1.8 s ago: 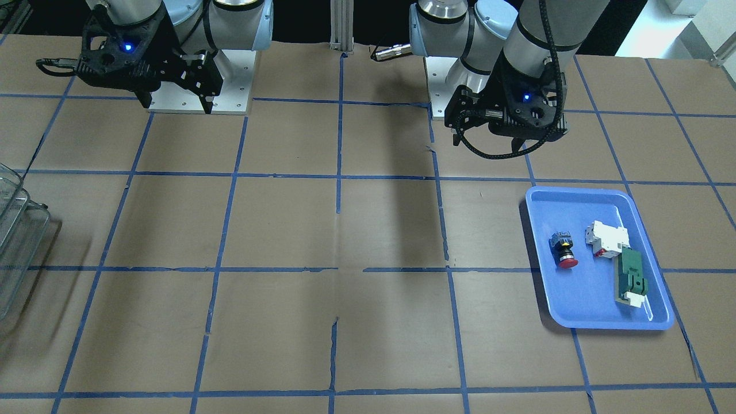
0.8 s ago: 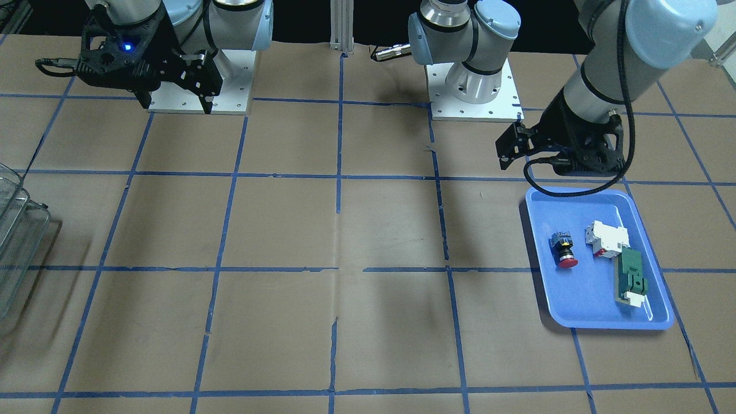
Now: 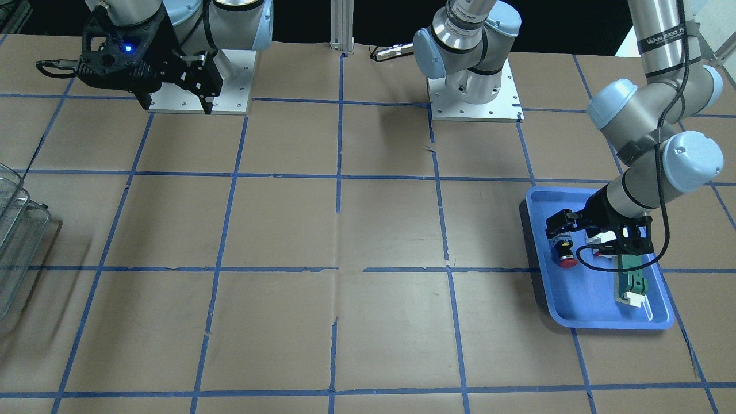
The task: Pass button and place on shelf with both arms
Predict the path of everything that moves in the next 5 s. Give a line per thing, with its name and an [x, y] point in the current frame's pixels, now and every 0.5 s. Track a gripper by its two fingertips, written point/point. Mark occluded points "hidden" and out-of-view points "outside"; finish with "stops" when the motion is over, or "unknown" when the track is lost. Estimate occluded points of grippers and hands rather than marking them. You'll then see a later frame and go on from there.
red-capped push button: [563, 250] [563, 250] [563, 250] [560, 257] [490, 251] [415, 240] [353, 215] [291, 190] [279, 189] [272, 184] [266, 178]
robot's left gripper: [584, 234]/[548, 234] [576, 238]/[543, 238] [565, 240]/[551, 240] [568, 250]/[555, 245] [510, 264]/[500, 251] [415, 249]/[411, 234] [335, 215]/[335, 200] [302, 205]/[303, 190] [293, 206]/[292, 191] [283, 199]/[282, 184] [279, 195]/[279, 180]
robot's right gripper: [207, 111]/[151, 106] [209, 112]/[153, 107] [195, 134]/[143, 124] [222, 170]/[182, 156] [252, 171]/[221, 156] [251, 184]/[234, 160] [257, 188]/[249, 156] [258, 191]/[252, 155] [256, 191]/[251, 155] [258, 195]/[254, 159] [260, 197]/[257, 160]

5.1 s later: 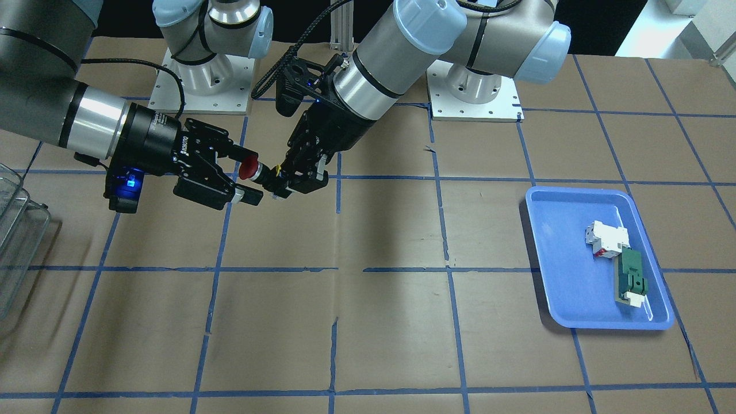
red-capped push button: [265, 177] [265, 177] [266, 176] [266, 177] [267, 179] [248, 187] [205, 202] [151, 209] [59, 186] hidden hidden
robot's left gripper: [279, 195]/[279, 180] [278, 191]/[278, 176] [280, 192]/[280, 177] [281, 193]/[281, 178] [281, 193]/[280, 177] [284, 200]/[281, 168] [324, 210]/[313, 166] [419, 215]/[394, 172] [471, 202]/[436, 164] [507, 171]/[460, 148] [514, 153]/[463, 149]
robot's right gripper: [260, 197]/[256, 161] [260, 197]/[257, 162] [264, 193]/[261, 166] [267, 190]/[265, 172] [267, 189]/[265, 172] [267, 188]/[265, 172] [240, 201]/[240, 186] [154, 216]/[152, 205] [49, 186]/[36, 178] outside outside

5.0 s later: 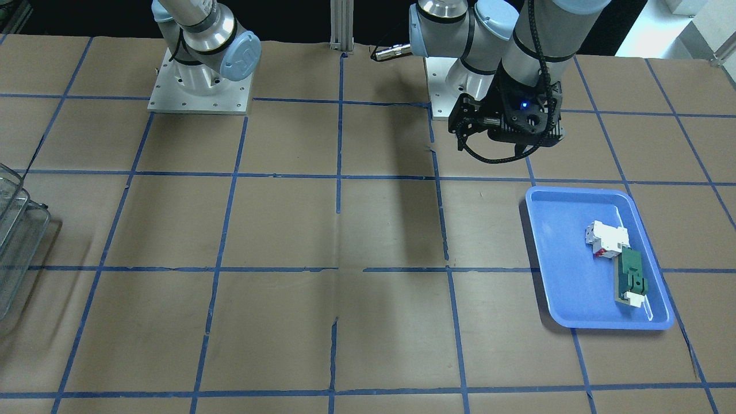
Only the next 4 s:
robot's left gripper: [514, 154]/[462, 148] [535, 150]/[485, 157] [541, 151]/[490, 159] [543, 156]/[490, 156] [542, 151]/[488, 149] stops
robot's right gripper: outside outside outside outside [26, 161]/outside [178, 132]/[122, 125] [216, 124]/[161, 116] [197, 119]/[142, 109] [194, 111]/[138, 102]

